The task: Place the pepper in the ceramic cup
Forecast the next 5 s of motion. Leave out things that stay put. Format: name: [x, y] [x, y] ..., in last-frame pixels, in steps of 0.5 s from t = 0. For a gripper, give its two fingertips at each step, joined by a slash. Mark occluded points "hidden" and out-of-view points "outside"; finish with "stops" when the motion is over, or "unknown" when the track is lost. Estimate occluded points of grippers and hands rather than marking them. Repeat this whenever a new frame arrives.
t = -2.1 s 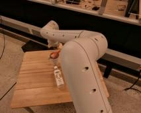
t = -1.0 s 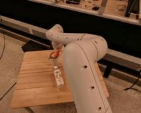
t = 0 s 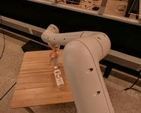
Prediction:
orange pepper: [54, 54] [54, 55] [54, 54] [46, 50] [45, 49] [48, 49] [50, 50] hidden hidden hidden hidden
robot's right gripper: [57, 50]/[58, 50] [57, 50]/[57, 50] [56, 50]/[57, 50] [45, 43]/[46, 43] [43, 43]/[44, 43] [49, 44]/[50, 44] [51, 45]/[52, 45] [54, 45]/[54, 45] [54, 45]/[55, 45] [51, 47]/[56, 46] [48, 48]/[60, 46]

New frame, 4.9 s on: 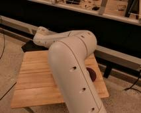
robot's right gripper: [48, 48]/[59, 46] [48, 49]/[61, 47] [47, 49]/[60, 47] [47, 50]/[60, 47] [46, 50]/[59, 47] [45, 50]/[58, 47] [45, 50]/[58, 47] [46, 50]/[59, 46] [47, 52]/[60, 47] [48, 53]/[55, 49] [53, 51]/[54, 51]

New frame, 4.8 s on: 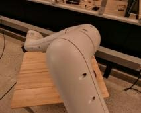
robot's right gripper: [52, 51]/[54, 50] [55, 52]/[55, 52] [55, 53]/[56, 53] [54, 54]/[55, 53] [54, 54]/[55, 54] [55, 55]/[56, 55] [55, 56]/[56, 56] [56, 57]/[57, 57] [57, 58]/[58, 58] [52, 56]/[53, 56] [48, 54]/[49, 54]

